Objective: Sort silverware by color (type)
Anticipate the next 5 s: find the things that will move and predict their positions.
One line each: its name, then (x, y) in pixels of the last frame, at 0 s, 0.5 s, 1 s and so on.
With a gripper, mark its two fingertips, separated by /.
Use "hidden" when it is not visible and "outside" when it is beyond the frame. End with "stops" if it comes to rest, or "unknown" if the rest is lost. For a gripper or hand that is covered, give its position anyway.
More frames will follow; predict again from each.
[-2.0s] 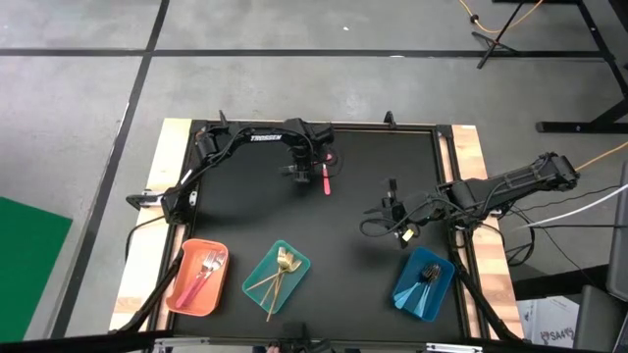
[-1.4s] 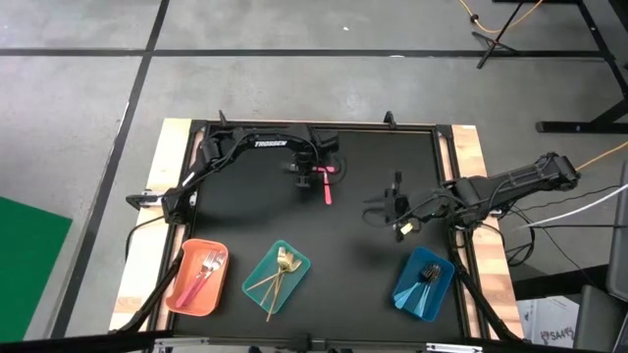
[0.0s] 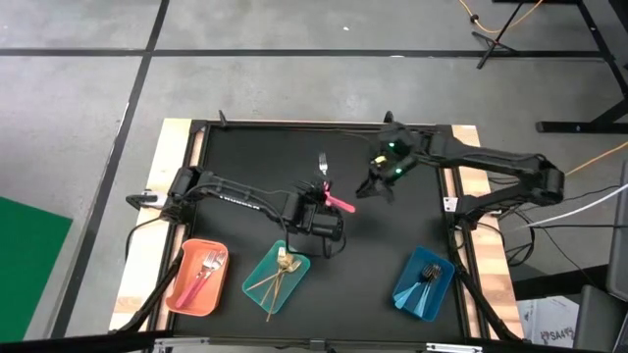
pink-handled knife: (330, 198) (336, 198) (337, 202) (339, 202) (339, 205) (339, 206) (339, 203) (340, 200) stops
right gripper: (359, 197)/(355, 192) (342, 207)/(336, 200) (341, 202)/(333, 194) (341, 204)/(334, 197) (340, 202)/(332, 195) (344, 205)/(336, 198) (346, 206)/(339, 199) (347, 204)/(340, 198) (349, 207)/(343, 202) stops

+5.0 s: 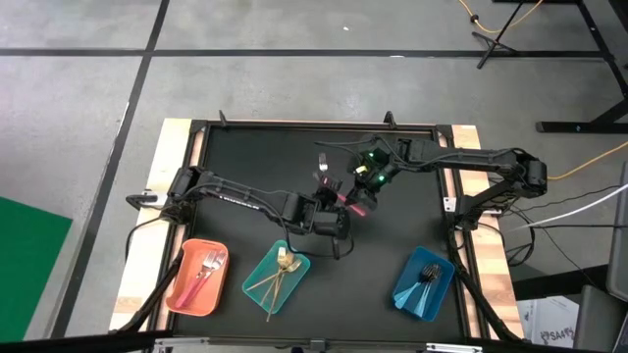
pink-handled knife: (341, 198) (339, 197) (338, 196) (328, 193) (352, 222) stops
left gripper: (331, 190)/(333, 187) (328, 190)/(331, 186) (323, 195)/(326, 185) (314, 204)/(302, 184) (329, 220)/(318, 200) (342, 226)/(344, 205) (342, 225)/(349, 209) (339, 223)/(348, 212) stops
right gripper: (347, 205)/(344, 203) (344, 203)/(341, 201) (338, 197)/(336, 194) (338, 191)/(336, 188) (344, 187)/(342, 184) (365, 182)/(363, 179) (371, 181)/(369, 178) stops

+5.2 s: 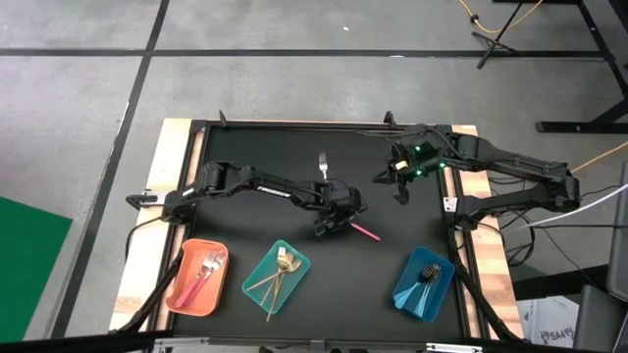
pink-handled knife: (355, 226) (355, 226) (353, 228) (352, 230) (357, 229) (342, 214) (290, 238) (238, 261) (204, 277) (202, 281) (202, 282)
left gripper: (341, 225)/(347, 216) (342, 222)/(345, 217) (342, 222)/(345, 218) (343, 222)/(347, 219) (351, 218)/(356, 216) (341, 203)/(345, 203) (291, 227)/(295, 228) (241, 252)/(245, 254) (208, 268)/(212, 270) (203, 271)/(210, 274) (214, 257)/(226, 260)

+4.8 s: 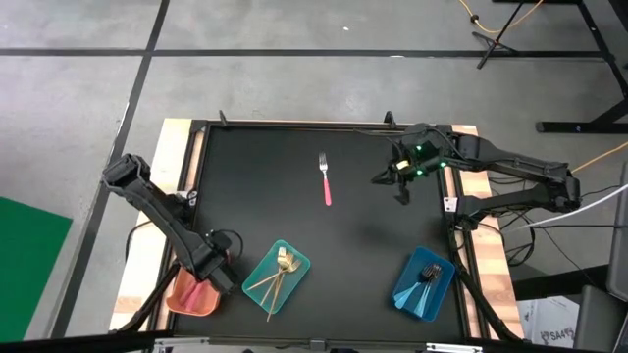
left gripper: (201, 270)/(213, 276) (234, 238)/(247, 237) (272, 201)/(286, 197) (307, 173)/(322, 171) (316, 169)/(332, 168) (316, 170)/(333, 169) (316, 171)/(334, 170) (316, 171)/(334, 170) stops
right gripper: (372, 183)/(371, 180) (392, 188)/(391, 185) (404, 190)/(403, 187) (402, 191)/(401, 188) (398, 195)/(397, 192) (393, 199)/(393, 196) stops

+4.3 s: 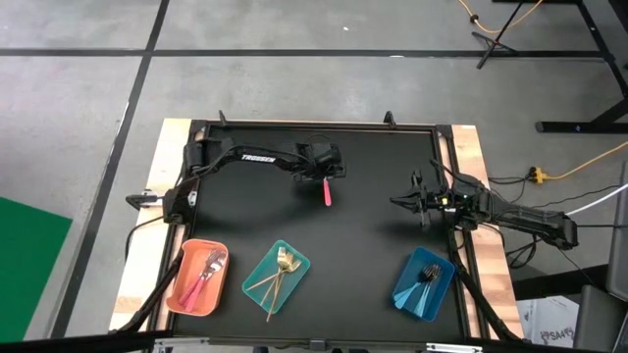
pink-handled fork: (325, 179) (326, 179) (327, 179) (328, 178) (326, 179) (321, 182) (317, 183) (316, 183) (316, 183) (314, 184) (306, 187)
left gripper: (315, 176)/(332, 174) (316, 176)/(332, 174) (317, 176)/(332, 174) (318, 176)/(332, 174) (318, 176)/(329, 174) (316, 176)/(323, 175) (313, 176)/(318, 176) (312, 176)/(317, 176) (312, 176)/(317, 176) (310, 178)/(315, 177) (302, 181)/(307, 180)

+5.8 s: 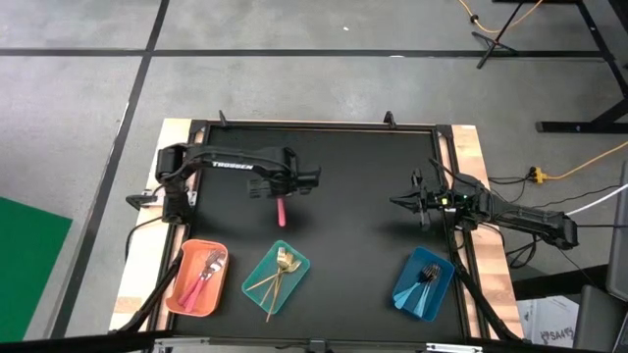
pink-handled fork: (280, 198) (256, 216) (234, 242) (207, 270) (191, 286) (194, 285) (195, 284) (198, 283) (199, 281) stops
left gripper: (277, 190)/(282, 189) (254, 207)/(259, 207) (233, 233)/(238, 233) (207, 261)/(211, 263) (193, 278)/(196, 280) (196, 277)/(200, 279) (197, 277)/(201, 278) (196, 275)/(206, 280) (232, 247)/(243, 249) (276, 214)/(289, 209) (310, 193)/(323, 189)

